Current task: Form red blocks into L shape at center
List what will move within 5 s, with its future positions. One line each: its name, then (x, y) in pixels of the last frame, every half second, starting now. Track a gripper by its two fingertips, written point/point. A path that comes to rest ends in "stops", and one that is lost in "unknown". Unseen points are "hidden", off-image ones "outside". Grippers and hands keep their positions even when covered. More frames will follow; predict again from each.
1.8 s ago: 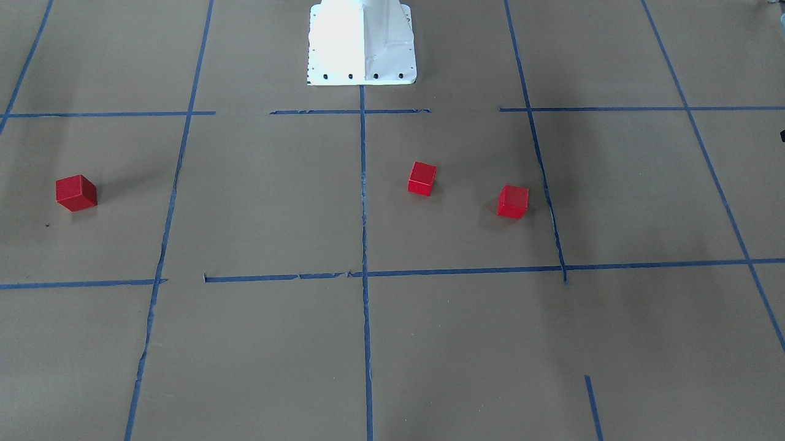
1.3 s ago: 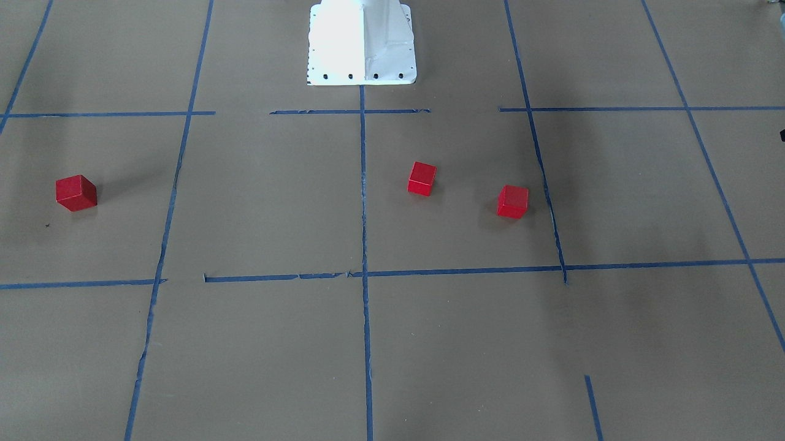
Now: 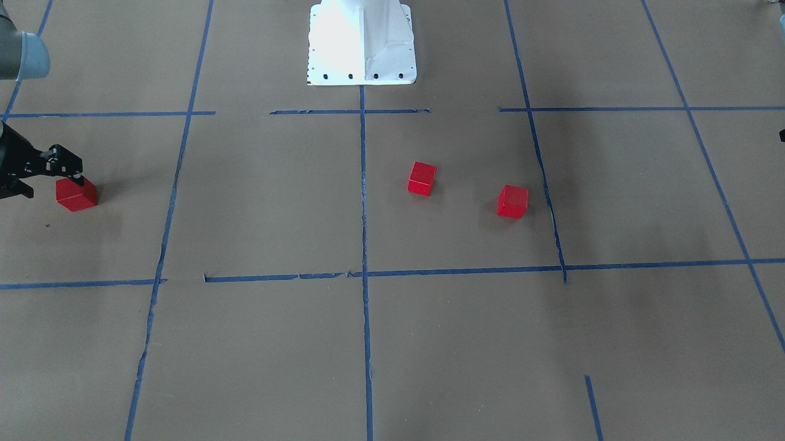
red block: (76, 192) (76, 192) (79, 194) (99, 197) (155, 204) (249, 206) (318, 200) (362, 191) (365, 185) stops
robot's right gripper: (81, 184)/(34, 194) (96, 184)/(51, 195) (100, 187)/(60, 197) (104, 191)/(78, 198) (148, 202)/(121, 209) (268, 202)/(241, 205) (351, 198)/(325, 198) (376, 191)/(352, 190) (380, 186)/(355, 186) (377, 186)/(353, 186) (378, 186)/(348, 186)

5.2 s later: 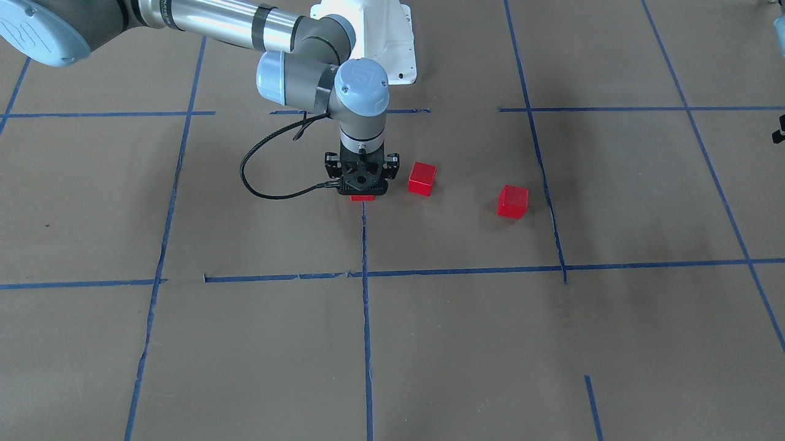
robot's left gripper: outside/(778, 137) outside/(778, 137) outside/(778, 136) outside/(780, 151) outside/(748, 164) (689, 198)/(641, 185) (564, 191)/(521, 176) (484, 182)/(442, 173) (455, 184)/(413, 177) (449, 185)/(408, 179) (443, 188)/(403, 182)
robot's right gripper: (379, 186)/(348, 185) (384, 191)/(340, 191) (309, 229)/(261, 231) (174, 239)/(121, 249) (33, 193)/outside outside outside stops

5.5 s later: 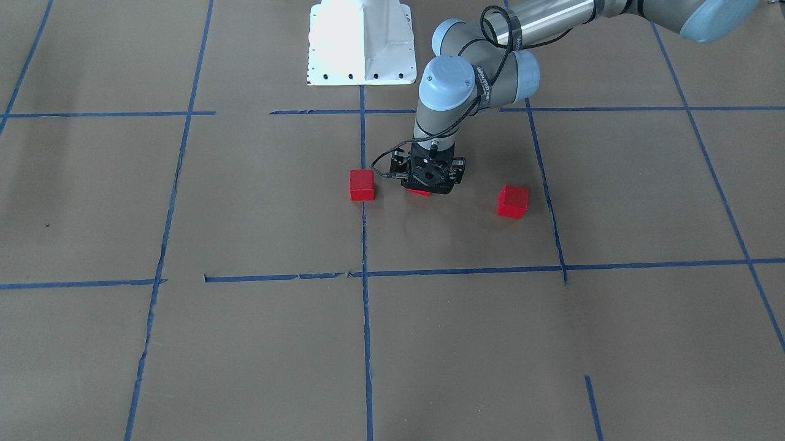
red block: (422, 179) (419, 190) (417, 201) hidden hidden hidden hidden hidden hidden hidden hidden
robot's left gripper: (441, 190)/(404, 185) (433, 191)/(409, 188) (430, 209)/(405, 207) (397, 230)/(372, 230) (380, 227)/(354, 228) (378, 223)/(353, 224) (378, 221)/(354, 222) (376, 217)/(351, 217) stops

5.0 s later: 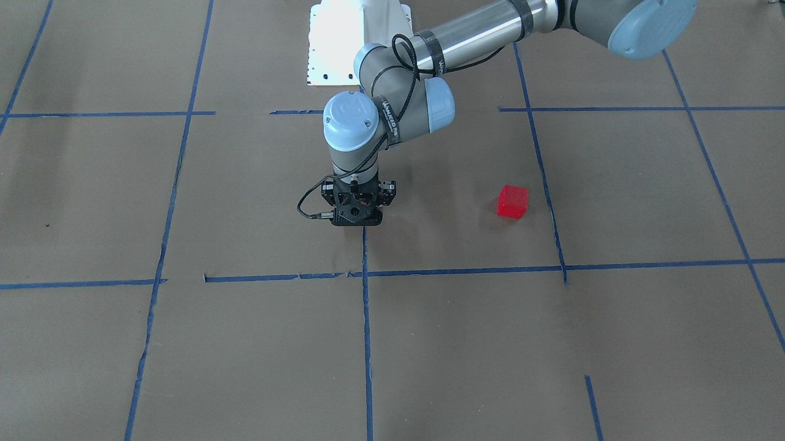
robot's left gripper: (373, 212)/(349, 212) (374, 212)/(349, 212) (376, 212)/(348, 212) (381, 210)/(339, 210) (406, 207)/(359, 207) (503, 189)/(457, 188) (534, 188)/(490, 184) (528, 196)/(486, 193) (528, 205)/(486, 200) (534, 208)/(492, 204) (536, 211)/(494, 207)

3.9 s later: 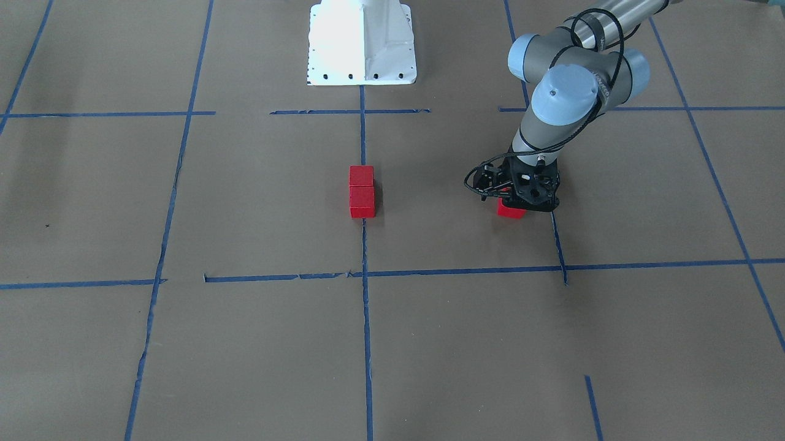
red block: (513, 202) (513, 202) (513, 202) (510, 202) (506, 201) (501, 200) (487, 199) (451, 198) (416, 198) (394, 200) (388, 201)
robot's left gripper: (528, 203)/(485, 199) (532, 206)/(490, 202) (536, 210)/(494, 206) (534, 211)/(494, 208) (525, 214)/(500, 212) (519, 215)/(494, 215) (502, 199)/(482, 211) (463, 182)/(458, 203) (424, 187)/(425, 209) (401, 193)/(403, 215) (395, 194)/(397, 216)

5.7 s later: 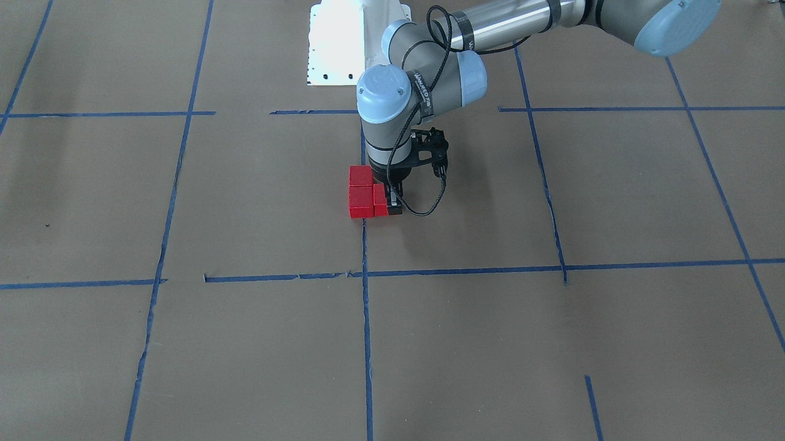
robot's left gripper: (394, 193)/(396, 214) (395, 192)/(396, 214) (395, 193)/(397, 214) (395, 193)/(397, 214) (395, 193)/(397, 214) (395, 183)/(397, 218) (409, 159)/(405, 196) (463, 126)/(444, 159) (546, 125)/(507, 145) (658, 141)/(607, 145) outside/(738, 135)

